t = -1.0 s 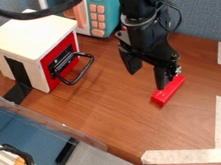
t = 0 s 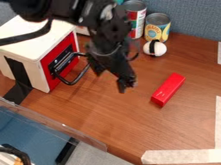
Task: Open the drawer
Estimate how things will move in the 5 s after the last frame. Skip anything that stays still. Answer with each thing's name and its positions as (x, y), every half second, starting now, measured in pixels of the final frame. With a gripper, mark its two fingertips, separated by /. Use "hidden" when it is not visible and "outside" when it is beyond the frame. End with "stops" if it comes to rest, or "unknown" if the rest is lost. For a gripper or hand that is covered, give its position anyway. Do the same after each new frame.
red-fronted wooden drawer: (39, 54) (39, 54) (39, 54) (40, 54) (41, 55) (54, 59) (72, 66) (77, 66) (79, 66) (80, 67) (81, 67)
blue block: hidden hidden hidden hidden hidden hidden (74, 58) (77, 58) (79, 58) (81, 59) (82, 59)
blue cloth: hidden hidden hidden hidden hidden (54, 53) (71, 59) (75, 59) (76, 59) (78, 60) (79, 60)
black robot gripper: (98, 75)/(122, 93) (89, 69)/(110, 83) (82, 64)/(103, 77) (84, 69)/(98, 77) (86, 73)/(92, 76) (100, 80)/(105, 82) (120, 85)/(126, 87) (125, 80)/(131, 82) (128, 81)/(134, 83) (130, 81)/(136, 83) (127, 83)/(142, 87)

